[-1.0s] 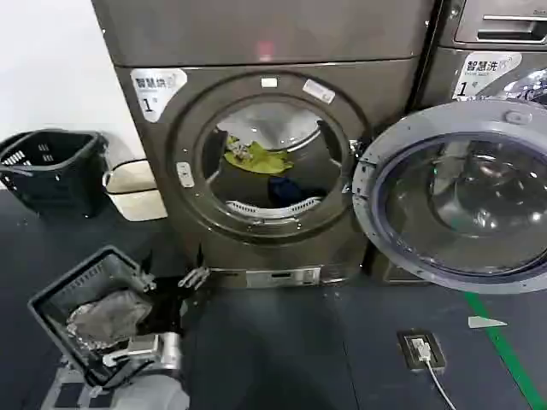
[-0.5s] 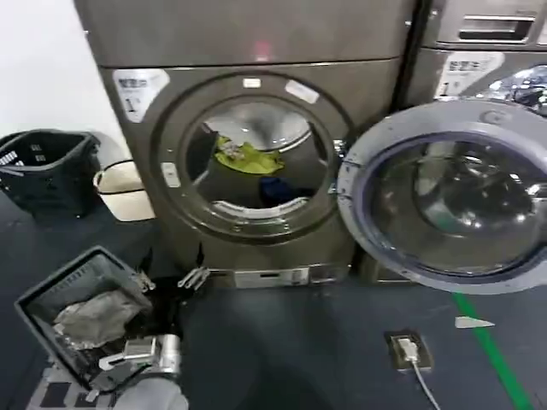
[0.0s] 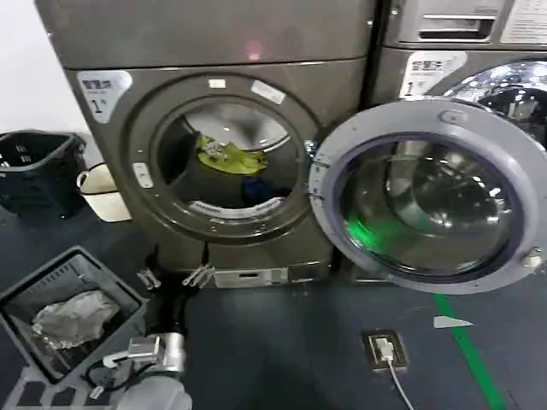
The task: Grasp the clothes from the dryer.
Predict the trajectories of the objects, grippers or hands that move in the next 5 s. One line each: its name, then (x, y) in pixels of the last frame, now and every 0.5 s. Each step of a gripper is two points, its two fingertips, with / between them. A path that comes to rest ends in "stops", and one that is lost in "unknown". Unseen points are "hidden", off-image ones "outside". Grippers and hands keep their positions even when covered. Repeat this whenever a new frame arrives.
dark blue garment: (257, 190) (242, 190) (241, 197) (241, 203) (240, 210) (240, 216) stops
black two-finger gripper: (156, 244)/(206, 242) (160, 243)/(209, 240) (160, 239)/(210, 237) (161, 235)/(210, 234) (163, 230)/(211, 232) (168, 224)/(213, 230) (186, 202)/(225, 209) (207, 186)/(240, 199) (222, 193)/(237, 214) (228, 203)/(235, 222) (231, 210)/(236, 224)

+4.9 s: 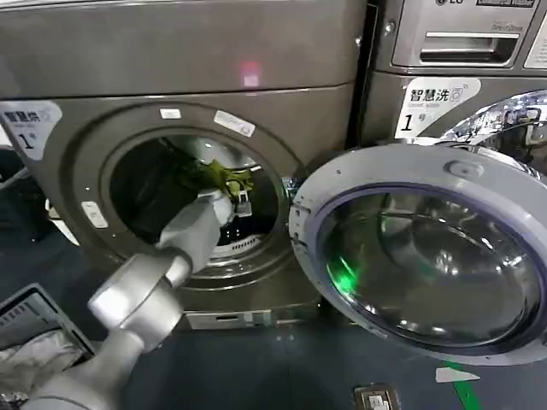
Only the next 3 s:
dark blue garment: (240, 219) (240, 219) (232, 214) (225, 206) (219, 197) stops
black two-finger gripper: (231, 209)/(236, 225) (233, 215)/(236, 220) (221, 203)/(226, 207) (211, 192)/(216, 194) (201, 180)/(207, 181) stops

